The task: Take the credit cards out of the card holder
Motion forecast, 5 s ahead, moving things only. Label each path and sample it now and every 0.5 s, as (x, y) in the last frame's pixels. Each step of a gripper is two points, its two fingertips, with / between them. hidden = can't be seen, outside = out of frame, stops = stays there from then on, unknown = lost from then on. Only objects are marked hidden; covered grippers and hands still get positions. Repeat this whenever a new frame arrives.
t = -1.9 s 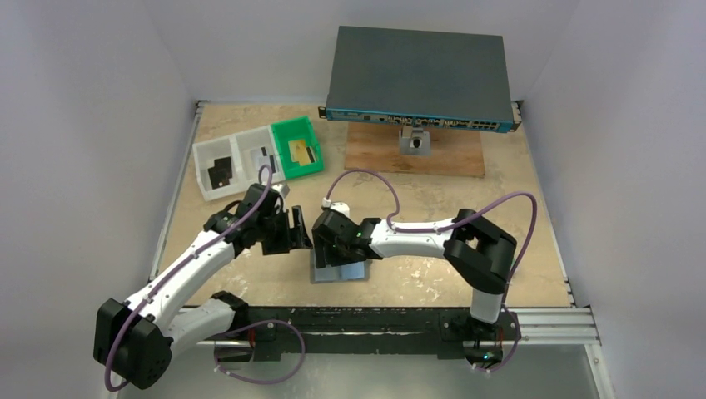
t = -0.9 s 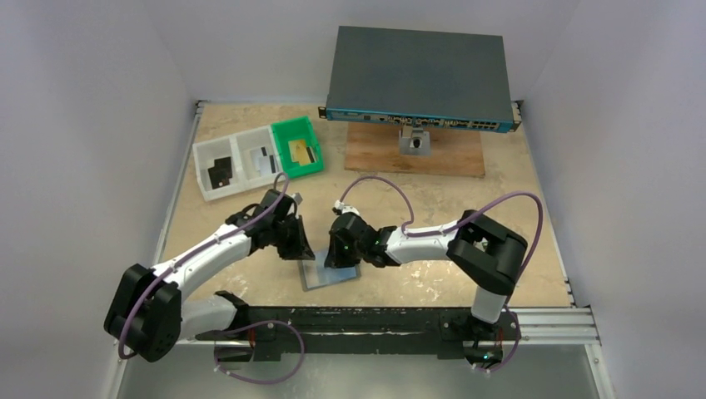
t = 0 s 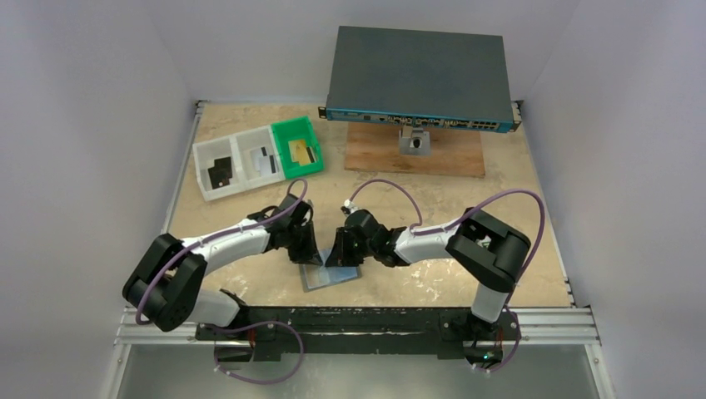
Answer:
robot's left gripper: (320, 262)/(321, 262) (323, 261)/(324, 261) (323, 263)/(324, 262) (331, 260)/(331, 260) (330, 256)/(331, 256) (311, 246)/(312, 246) (311, 262)/(312, 261) (320, 261)/(320, 261) (337, 260)/(338, 260) (345, 261)/(345, 261) (341, 255)/(342, 255)
robot's right gripper: (327, 265)/(329, 265) (327, 262)/(336, 262) (330, 255)/(348, 254) (335, 250)/(358, 250) (338, 253)/(360, 252) (324, 271)/(347, 266) (325, 269)/(348, 264) (327, 266)/(351, 262) (336, 257)/(361, 254) stops

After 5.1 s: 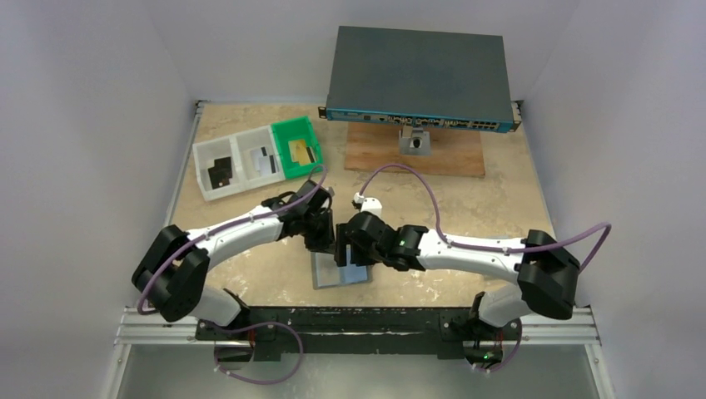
grey card holder with blue sleeves: (341, 268) (341, 268) (340, 267) (335, 269) (327, 274) stops
robot's left gripper: (337, 252)/(338, 251) (313, 248)/(314, 248) (306, 253)/(307, 253) (307, 254)/(308, 254) (308, 258)/(309, 258) (309, 269)/(310, 269) (310, 270)/(310, 270) (314, 277)/(315, 276) (318, 272)/(318, 272) (331, 265)/(332, 265) (341, 264)/(342, 264)
robot's right gripper: (336, 257)/(360, 254) (315, 261)/(339, 256) (320, 270)/(340, 265) (320, 271)/(336, 266) (322, 272)/(325, 271) (323, 272)/(325, 271) (323, 272)/(325, 272) (323, 272)/(324, 272) (321, 266)/(332, 265) (334, 253)/(346, 253) (348, 256)/(360, 256)

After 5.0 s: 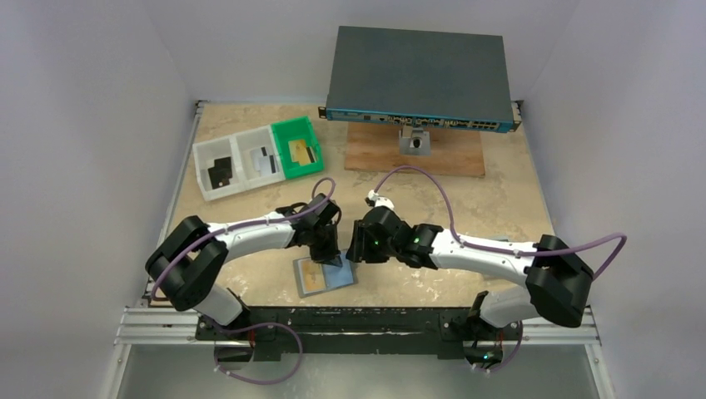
gold credit card: (312, 277) (312, 277) (313, 276) (316, 276) (317, 276) (317, 275) (319, 274) (322, 274) (325, 274) (328, 273) (332, 272)
robot's left gripper: (341, 263)/(341, 263) (334, 255)/(335, 255) (307, 262)/(307, 262) (304, 271)/(305, 271) (313, 267)/(314, 267) (301, 269)/(302, 269) (305, 271)/(306, 271) (310, 270)/(311, 270) stops
robot's right gripper: (348, 255)/(360, 255) (343, 252)/(356, 252) (323, 263)/(335, 261) (314, 274)/(325, 272) (319, 272)/(328, 272) (321, 271)/(329, 272) (321, 271)/(329, 272) (328, 271)/(333, 272) (334, 272)/(337, 273) (333, 272)/(335, 273) (338, 270)/(339, 270)

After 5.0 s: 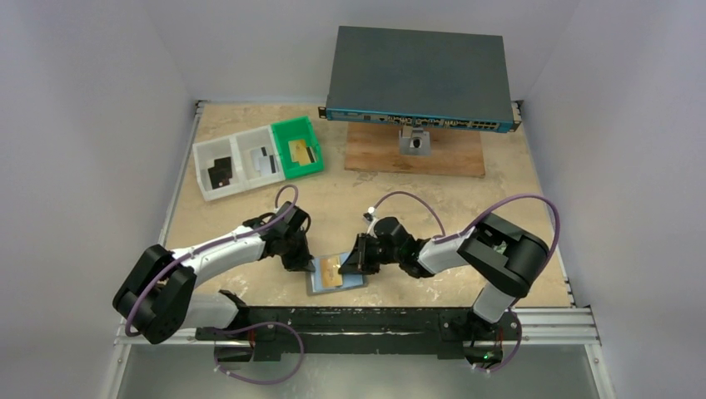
gold credit card: (332, 272) (334, 272) (338, 270) (347, 264) (345, 247) (337, 235) (330, 235) (311, 209) (297, 169) (298, 137) (299, 152)
robot's left gripper: (312, 268)/(312, 268) (311, 268)/(312, 268) (311, 268)/(312, 268) (310, 268)/(310, 267) (313, 241)/(328, 238) (330, 240)/(339, 237) (335, 237)/(336, 237) (303, 213)/(304, 212) (296, 158)/(297, 157) (299, 135)/(300, 135) (291, 135)/(302, 130)
robot's right gripper: (339, 270)/(340, 270) (335, 270)/(339, 271) (344, 268)/(344, 268) (351, 262)/(352, 262) (351, 243)/(352, 243) (340, 233)/(340, 234) (339, 230)/(349, 238) (354, 216)/(376, 222) (368, 217)/(393, 222) (373, 221)/(399, 225) (374, 223)/(399, 228)

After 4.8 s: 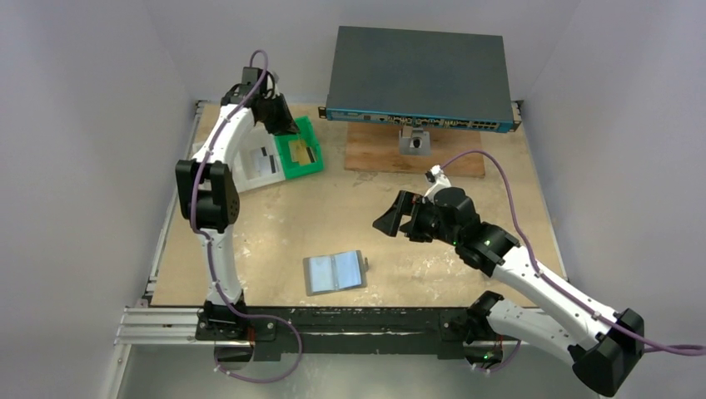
robot's left gripper: (296, 132)/(299, 130) (285, 143)/(304, 134) (296, 205)/(318, 199) (286, 249)/(309, 244) (275, 256)/(300, 248) (274, 260)/(299, 251) (282, 266)/(302, 259) (303, 265)/(305, 264) (305, 273)/(306, 273) (313, 269)/(314, 268) (316, 269)/(317, 268)
robot's right gripper: (374, 223)/(400, 227) (373, 227)/(400, 230) (361, 246)/(390, 246) (327, 258)/(357, 255) (317, 272)/(338, 268) (313, 271)/(328, 267) (321, 271)/(325, 270) (322, 271)/(323, 271) (324, 273)/(325, 273) (324, 273)/(326, 273) (325, 268)/(335, 269)

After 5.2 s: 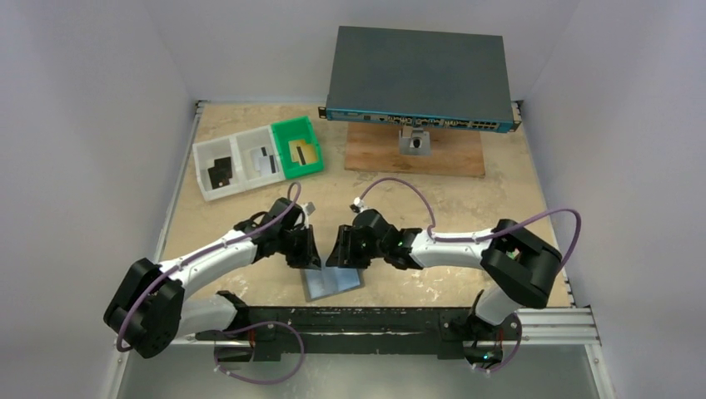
robot's left gripper: (323, 267)/(323, 267) (340, 265)/(341, 265) (341, 261)/(341, 261) (328, 260)/(329, 260) (296, 265)/(297, 264) (295, 268)/(297, 267) (297, 267)/(298, 267) (301, 270)/(302, 269) (305, 273)/(306, 273) (310, 273)/(311, 273) (312, 273)/(313, 273)
robot's right gripper: (327, 263)/(338, 264) (345, 252)/(357, 254) (340, 262)/(353, 262) (331, 265)/(345, 263) (313, 280)/(331, 274) (310, 280)/(328, 273) (316, 278)/(324, 275) (316, 276)/(319, 276) (321, 276)/(323, 276) (324, 279)/(325, 279) (319, 268)/(328, 270)

